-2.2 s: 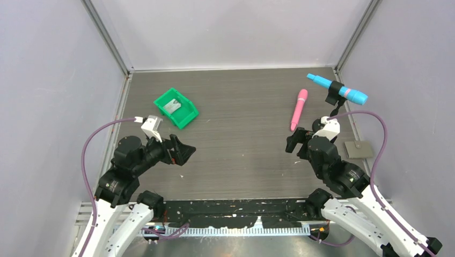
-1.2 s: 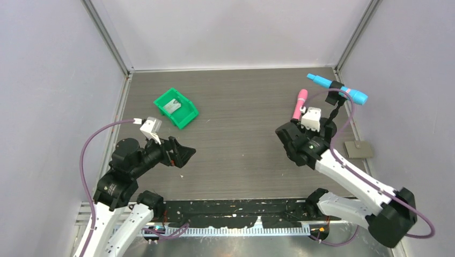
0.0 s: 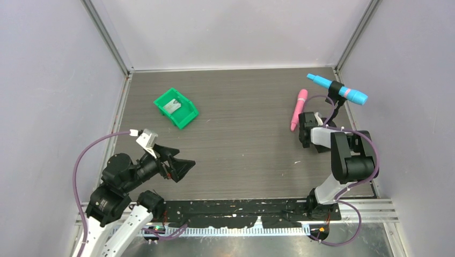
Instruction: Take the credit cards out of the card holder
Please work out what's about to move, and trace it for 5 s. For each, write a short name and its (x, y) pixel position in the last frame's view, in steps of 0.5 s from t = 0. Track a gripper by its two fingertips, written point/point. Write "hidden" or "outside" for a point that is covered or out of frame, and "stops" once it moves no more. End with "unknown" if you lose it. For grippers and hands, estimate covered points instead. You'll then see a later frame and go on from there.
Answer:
grey card holder: hidden hidden hidden hidden hidden hidden (264, 149) hidden (249, 163) stops
robot's left gripper: (180, 150)/(196, 160) (178, 150)/(194, 161) (178, 150)/(194, 161) (178, 150)/(194, 161) (178, 150)/(194, 161) (175, 150)/(192, 159) (168, 148)/(187, 155) (169, 153)/(187, 156) (183, 163)/(199, 163) (203, 165)/(218, 166) (225, 163)/(235, 165)
robot's right gripper: (333, 149)/(342, 145) (343, 150)/(349, 147) (345, 150)/(348, 148) (348, 148)/(351, 146) (344, 147)/(345, 146) (320, 144)/(320, 143) (288, 141)/(289, 141) (248, 167)/(248, 166) (240, 181)/(249, 170) (246, 167)/(258, 166) (256, 167)/(268, 170)

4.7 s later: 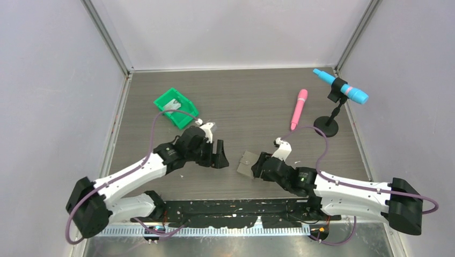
robot's left gripper: (214, 161)/(228, 163) (230, 165)/(238, 167) (238, 170)/(240, 170) (239, 171)/(241, 171) (235, 162)/(243, 163) (234, 165)/(242, 166) (236, 169)/(242, 169) (239, 169)/(240, 169) (234, 170)/(235, 171) stops
robot's right gripper: (253, 167)/(265, 169) (256, 166)/(267, 170) (252, 165)/(261, 169) (255, 165)/(256, 165) (250, 168)/(251, 168) (248, 171)/(249, 171) (248, 171)/(249, 171) (249, 172)/(250, 172) (254, 170)/(255, 170) (249, 164)/(261, 163) (243, 172)/(258, 169)

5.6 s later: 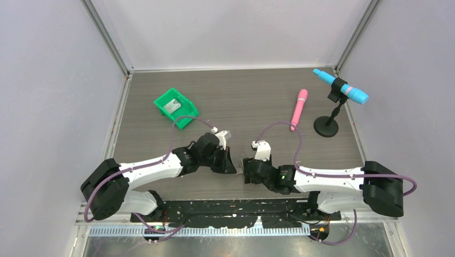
robot's left gripper: (235, 171)/(236, 171) (230, 173)/(230, 173) (227, 173)/(228, 173) (224, 172)/(224, 172) stops
robot's right gripper: (245, 173)/(259, 170) (251, 168)/(265, 166) (263, 168)/(276, 168) (266, 171)/(277, 172) (256, 159)/(269, 160) (242, 163)/(255, 161) (234, 168)/(246, 165) (235, 168)/(246, 166) stops

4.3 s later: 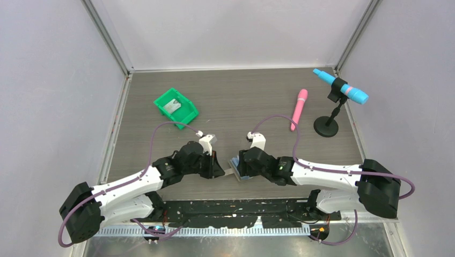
robot's left gripper: (223, 172)/(224, 172) (223, 172)/(223, 172) (221, 172)/(222, 172) (220, 172)/(221, 172) (220, 172)/(220, 172) (219, 173)/(220, 173) (219, 173)/(220, 173) (219, 173)/(220, 173) (218, 172)/(218, 172) (212, 171)/(214, 171) (222, 167)/(226, 168)
robot's right gripper: (239, 167)/(250, 165) (238, 167)/(248, 165) (241, 166)/(250, 165) (240, 167)/(251, 164) (240, 167)/(249, 165) (239, 166)/(248, 165) (239, 166)/(245, 165) (239, 166)/(245, 165) (245, 163)/(252, 163) (256, 168)/(263, 167) (246, 160)/(252, 159)

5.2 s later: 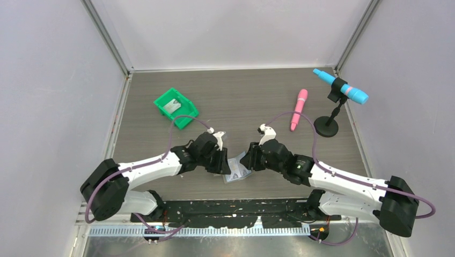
silver credit card: (232, 169) (232, 169) (232, 169) (232, 169) (232, 169) (233, 169) (237, 168) (244, 167) (242, 170) (239, 174) (237, 175)
robot's left gripper: (226, 171)/(230, 172) (228, 173)/(231, 173) (224, 174)/(226, 175) (224, 174)/(226, 175) (224, 174)/(225, 174) (224, 174)/(225, 174) (224, 174)/(225, 174) (224, 172)/(228, 173) (225, 162)/(233, 165) (228, 159)/(234, 164) (229, 164)/(234, 168)
robot's right gripper: (241, 161)/(246, 160) (239, 162)/(245, 162) (242, 166)/(247, 166) (237, 167)/(242, 167) (237, 166)/(240, 167) (239, 167)/(240, 167) (244, 165)/(245, 165) (249, 164)/(249, 164) (247, 167)/(248, 167) (242, 169)/(242, 169) (241, 171)/(241, 170)

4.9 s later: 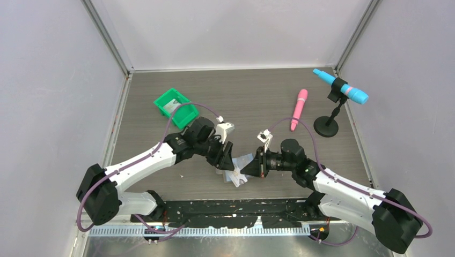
silver credit card: (237, 176) (236, 169) (219, 150) (173, 112) (167, 101) (168, 99) (170, 101) (173, 104) stops
robot's left gripper: (228, 164)/(234, 168) (233, 167)/(233, 167) (217, 142)/(217, 142) (166, 108)/(167, 108) (159, 96)/(160, 95) (163, 98)/(164, 98) (164, 100)/(164, 99) (162, 99)/(164, 96) (157, 100)/(161, 96) (185, 130)/(190, 127) (215, 154)/(219, 153)
robot's right gripper: (241, 171)/(241, 171) (243, 170)/(244, 168) (247, 161)/(258, 152) (247, 161)/(260, 154) (245, 159)/(258, 152) (242, 157)/(256, 150) (240, 155)/(255, 148) (241, 155)/(256, 148) (245, 153)/(262, 148) (245, 161)/(257, 159) (245, 164)/(252, 163)

